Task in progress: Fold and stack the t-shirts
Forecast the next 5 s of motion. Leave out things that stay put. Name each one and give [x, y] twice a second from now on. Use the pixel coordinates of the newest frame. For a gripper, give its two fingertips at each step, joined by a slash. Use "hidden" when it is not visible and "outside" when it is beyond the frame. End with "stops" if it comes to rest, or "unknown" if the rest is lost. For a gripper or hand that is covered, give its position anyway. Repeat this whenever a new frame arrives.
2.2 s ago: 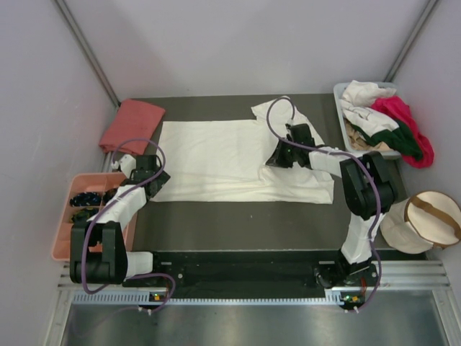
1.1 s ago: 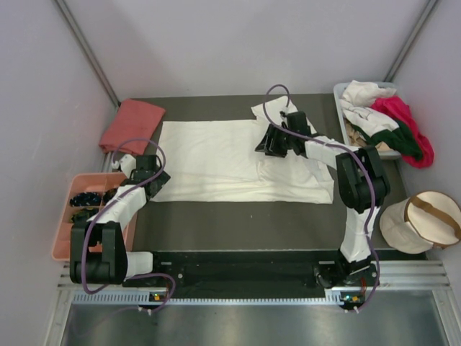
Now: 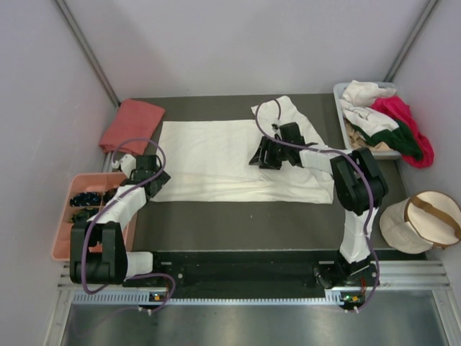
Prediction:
robot's left gripper: [145, 198]/[161, 180] [145, 198]/[161, 180] [145, 197]/[161, 179] [146, 195]/[162, 178] [147, 195]/[163, 177] [149, 193]/[165, 176] [149, 187]/[162, 173] [152, 180]/[162, 170] [155, 176]/[161, 170] [157, 174]/[159, 172] [158, 172]/[158, 172]
robot's right gripper: [249, 164]/[258, 167] [246, 159]/[255, 161] [257, 142]/[268, 144] [296, 159]/[311, 163] [305, 157]/[320, 162] [308, 166]/[323, 171] [307, 167]/[322, 172] [306, 169]/[321, 174] stops

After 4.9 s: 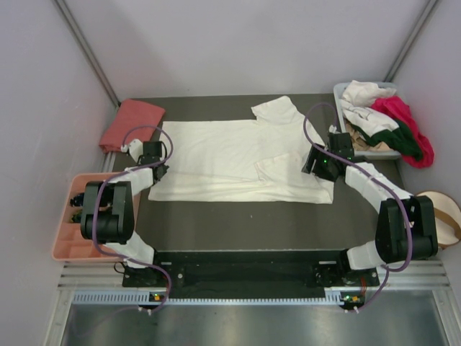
robot's left gripper: [158, 172]/[158, 172] [158, 171]/[158, 171] [157, 170]/[157, 170] [154, 169]/[155, 168] [154, 169]/[154, 169] [152, 171]/[154, 168] [142, 174]/[156, 160] [147, 171]/[162, 154] [153, 176]/[169, 160] stops
robot's right gripper: [304, 170]/[319, 175] [302, 183]/[317, 189] [301, 191]/[316, 197] [301, 191]/[316, 197] [301, 190]/[315, 196] [301, 190]/[316, 196] [305, 191]/[320, 198] [308, 178]/[324, 184] [320, 191]/[337, 199] [320, 197]/[334, 203] [320, 199]/[331, 203]

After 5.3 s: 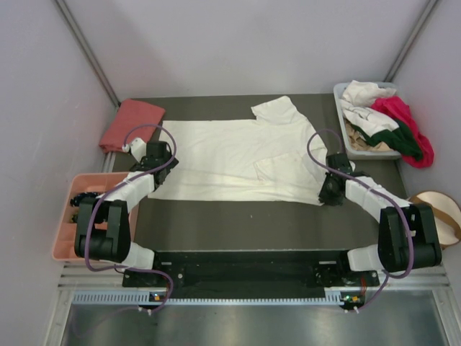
white t-shirt: [244, 157] [247, 159] [250, 161] stops
robot's left gripper: [154, 178]/[170, 162] [153, 178]/[169, 162] [153, 179]/[169, 163] [152, 178]/[168, 162] [155, 169]/[172, 154] [161, 143]/[180, 131] [159, 145]/[179, 134] [159, 146]/[179, 135] [160, 149]/[179, 138] stops
robot's right gripper: [323, 201]/[325, 202] [330, 201]/[330, 201] [336, 202]/[336, 202] [332, 196]/[345, 205] [309, 145]/[325, 152] [287, 103]/[305, 106] [281, 106]/[300, 107] [286, 105]/[304, 108] [292, 105]/[307, 112] [289, 104]/[301, 113] [288, 109]/[295, 115]

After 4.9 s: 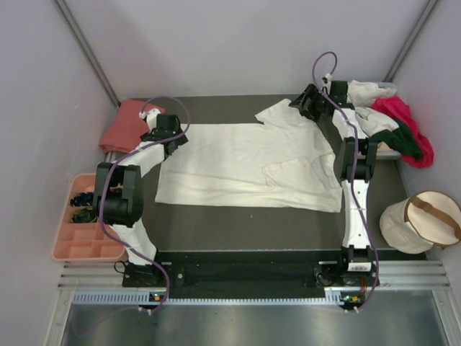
robot's left gripper: [159, 152]/[179, 140] [159, 152]/[178, 140] [160, 155]/[179, 143] [161, 157]/[180, 145] [162, 163]/[181, 150] [165, 163]/[183, 151] [165, 163]/[184, 151] [165, 164]/[184, 151] [165, 164]/[183, 151] [162, 153]/[182, 143] [166, 127]/[186, 121]
robot's right gripper: [288, 106]/[297, 114] [290, 116]/[290, 116] [290, 117]/[290, 117] [292, 111]/[292, 111] [284, 148]/[284, 148] [283, 164]/[284, 165] [287, 154]/[302, 158] [288, 152]/[299, 156] [289, 149]/[296, 152] [293, 150]/[293, 150] [290, 150]/[290, 150]

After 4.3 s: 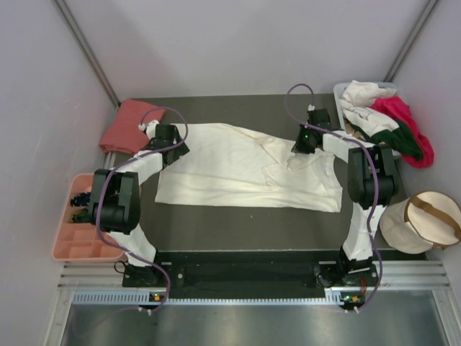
robot's left gripper: [163, 163]/[182, 151] [165, 130]/[186, 123] [164, 126]/[182, 122] [168, 125]/[181, 122] [169, 125]/[177, 123] [170, 125]/[174, 124] [172, 125]/[172, 125] [169, 129]/[169, 129] [164, 128]/[164, 128] [163, 141]/[163, 141] [163, 146]/[163, 146]
robot's right gripper: [293, 150]/[293, 150] [291, 149]/[291, 149] [289, 151]/[289, 151] [288, 154]/[288, 154] [288, 154]/[288, 154] [288, 154]/[288, 154] [288, 153]/[288, 153] [297, 134]/[297, 134] [317, 128]/[317, 128] [328, 141]/[328, 141] [333, 144]/[333, 144]

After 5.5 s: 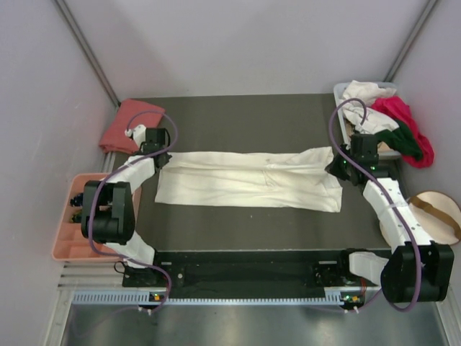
white t-shirt: [251, 180] [251, 180] [250, 167] [252, 164] [252, 162] [251, 164] [252, 166] [252, 168] [252, 172] [252, 176] [251, 178]
robot's left gripper: [160, 161]/[160, 161] [160, 157]/[160, 157] [164, 127]/[164, 127] [171, 126]/[171, 126] [172, 122]/[172, 122] [169, 136]/[169, 136] [163, 136]/[163, 136] [162, 138]/[162, 138] [162, 152]/[162, 152] [160, 156]/[160, 156] [160, 162]/[160, 162]
robot's right gripper: [328, 169]/[328, 169] [326, 158]/[326, 158] [319, 114]/[319, 114] [313, 101]/[313, 101] [314, 90]/[314, 90] [316, 115]/[316, 115] [327, 117]/[327, 117] [328, 125]/[328, 125] [326, 136]/[327, 136] [326, 149]/[326, 149] [325, 160]/[325, 160]

